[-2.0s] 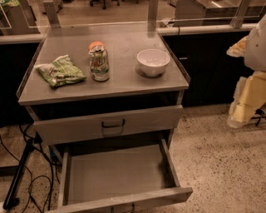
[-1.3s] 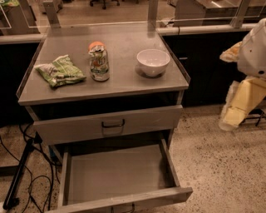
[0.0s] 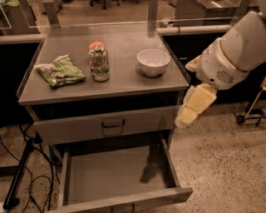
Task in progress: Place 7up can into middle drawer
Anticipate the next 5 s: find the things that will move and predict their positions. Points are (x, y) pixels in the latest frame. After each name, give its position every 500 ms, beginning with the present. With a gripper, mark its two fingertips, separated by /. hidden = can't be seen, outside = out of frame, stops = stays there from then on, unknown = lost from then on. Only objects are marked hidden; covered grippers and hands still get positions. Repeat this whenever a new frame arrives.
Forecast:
robot gripper with yellow fingers: (180, 124)/(186, 67) (161, 118)/(173, 65) (154, 114)/(169, 63) (145, 113)/(163, 64) (133, 104)/(155, 60) (124, 96)/(147, 55) (120, 96)/(143, 57) (108, 90)/(130, 56) (101, 86)/(122, 54) (94, 81)/(113, 51) (91, 79)/(110, 50)

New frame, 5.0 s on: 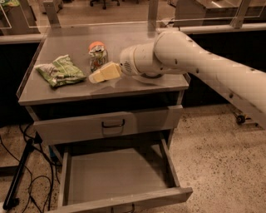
green and silver 7up can: (99, 63) (99, 63) (99, 63) (99, 63) (98, 64) (98, 64) (98, 63) (102, 62) (108, 64) (109, 68) (113, 80)
robot gripper with yellow fingers: (91, 79)/(110, 50) (84, 77)/(103, 50) (83, 74)/(98, 51) (86, 70)/(96, 54) (88, 66)/(93, 56) (88, 66)/(93, 56) (87, 65)/(93, 55) (91, 64)/(97, 54) (96, 65)/(103, 55) (96, 69)/(104, 58) (100, 81)/(110, 70)

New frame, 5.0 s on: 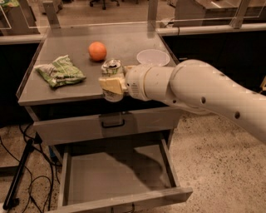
green and silver 7up can: (113, 80) (115, 94) (116, 99) (118, 112) (120, 122) (119, 132) (114, 141) (114, 142) (113, 144) (113, 146) (115, 146)
robot gripper with yellow fingers: (100, 81)/(110, 70) (102, 95)/(112, 84) (103, 99)/(113, 89) (105, 113)/(117, 102) (107, 123)/(118, 112) (107, 132)/(119, 122) (102, 141)/(119, 131) (102, 140)/(120, 132) (102, 143)/(119, 135) (102, 144)/(120, 137) (104, 144)/(123, 138)

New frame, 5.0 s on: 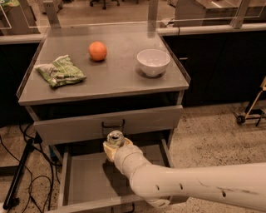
green and silver 7up can: (115, 146) (118, 153) (118, 158) (118, 168) (117, 168) (116, 168) (115, 166) (116, 165) (117, 163) stops
robot gripper with yellow fingers: (104, 144)/(123, 138) (108, 151)/(126, 147) (108, 156)/(126, 152) (109, 167)/(126, 163) (108, 167)/(125, 163) (106, 167)/(124, 163) (106, 165)/(123, 162) (107, 164)/(124, 161) (108, 161)/(126, 158) stops

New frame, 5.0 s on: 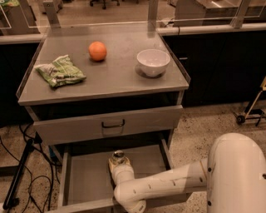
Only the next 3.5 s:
green and silver 7up can: (118, 162) (119, 163) (120, 165) (120, 168) (120, 170) stops
robot gripper with yellow fingers: (110, 160)/(127, 158) (110, 161)/(127, 159) (111, 163)/(128, 161) (111, 167)/(128, 165) (110, 168)/(128, 167) stops

